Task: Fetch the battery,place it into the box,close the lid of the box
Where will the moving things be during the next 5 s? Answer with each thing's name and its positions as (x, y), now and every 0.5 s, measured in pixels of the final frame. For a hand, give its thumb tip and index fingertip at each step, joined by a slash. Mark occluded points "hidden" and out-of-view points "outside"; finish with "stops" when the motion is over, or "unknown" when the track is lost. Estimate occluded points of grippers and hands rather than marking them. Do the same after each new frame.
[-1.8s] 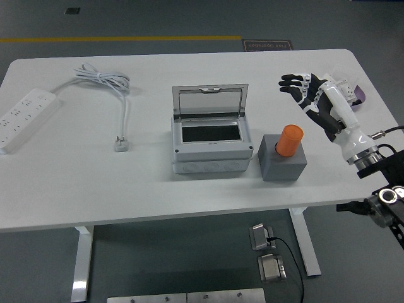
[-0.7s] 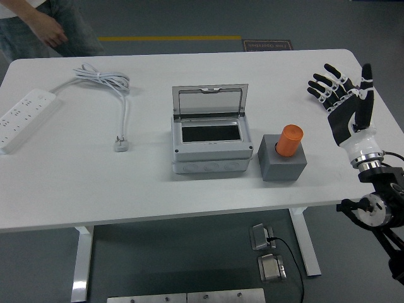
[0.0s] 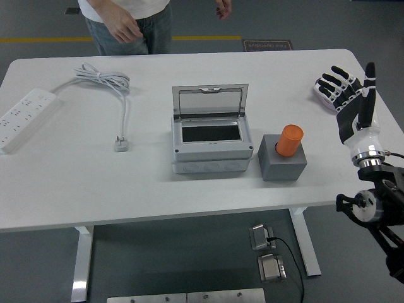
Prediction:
white and black robot hand: (371, 63)/(332, 68) (338, 80)/(311, 80) (319, 118)/(308, 94) (290, 125)/(303, 101) (281, 127)/(299, 104) (276, 126)/(294, 104) (272, 125)/(290, 103) (271, 128)/(289, 105) (272, 130)/(291, 106) (277, 130)/(290, 107) (281, 129)/(288, 108)
human hand on the left: (139, 28)/(141, 37) (165, 93)/(158, 112) (172, 106)/(170, 122) (173, 109)/(172, 124) (172, 109)/(171, 124) (173, 109)/(172, 124) (173, 109)/(172, 123) (174, 109)/(172, 122) (175, 109)/(172, 122) (175, 109)/(172, 122) (178, 98)/(175, 112)
human hand on the right: (219, 13)/(222, 18) (239, 76)/(241, 85) (242, 101)/(246, 114) (243, 106)/(247, 120) (243, 106)/(246, 119) (242, 105)/(246, 119) (243, 103)/(249, 117) (229, 93)/(233, 109) (214, 83)/(217, 107) (213, 79)/(216, 108) (213, 78)/(216, 108)

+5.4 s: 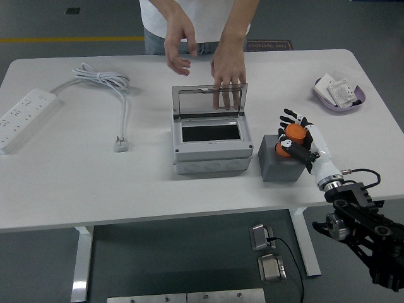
orange cylindrical battery: (290, 141) (288, 142) (289, 141) (290, 139) (291, 138) (293, 136) (285, 126) (263, 108) (229, 116) (219, 126) (218, 130)
white and black robot hand: (280, 129)/(285, 110) (280, 133)/(278, 116) (280, 134)/(277, 121) (281, 131)/(278, 122) (281, 129)/(278, 120) (281, 127)/(278, 117) (269, 120)/(267, 109) (242, 110)/(239, 97) (214, 124)/(208, 108) (205, 136)/(199, 117) (205, 140)/(198, 121)
human hand on the left: (194, 55)/(188, 74) outside outside outside outside outside (217, 29)/(212, 37) (203, 81)/(204, 99) (205, 82)/(206, 102) stops

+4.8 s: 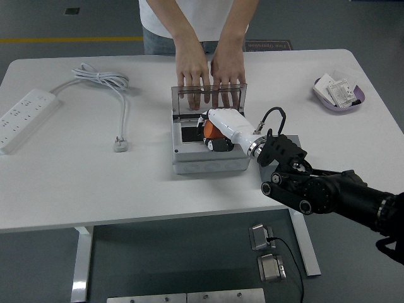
orange cylindrical battery: (219, 130) (217, 130) (213, 128) (215, 133) (211, 141) (210, 142) hidden hidden hidden hidden hidden
transparent hinged box lid: (209, 101) (210, 102) (210, 102) (210, 102) (210, 102) (210, 102) (210, 102) (210, 102) (210, 102) (210, 106) (210, 112)
white and black robot hand: (206, 140)/(199, 121) (203, 140)/(198, 121) (197, 137)/(190, 122) (186, 131)/(186, 114) (175, 117)/(178, 101) (177, 93)/(180, 78) (197, 82)/(202, 69) (201, 86)/(208, 74) (201, 93)/(209, 82) (198, 102)/(207, 91) (194, 116)/(201, 102)

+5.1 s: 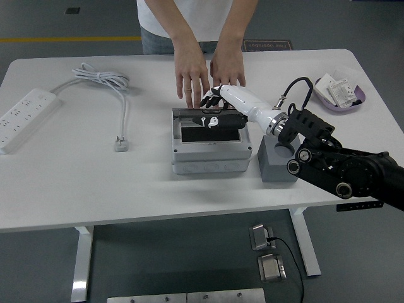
transparent hinged box lid: (210, 114) (211, 131) stops
white and black robot hand: (193, 119)/(200, 105) (194, 129)/(201, 114) (201, 116)/(209, 102) (229, 109)/(236, 97) (240, 122)/(245, 113) (235, 135)/(238, 128) (232, 138)/(234, 132) (231, 137)/(234, 131) (230, 135)/(234, 129) (230, 132)/(234, 125) (232, 132)/(236, 125)
human hand on the left: (205, 80)/(207, 101) (205, 79)/(206, 102) (131, 32)/(120, 44) outside outside outside outside outside outside outside outside

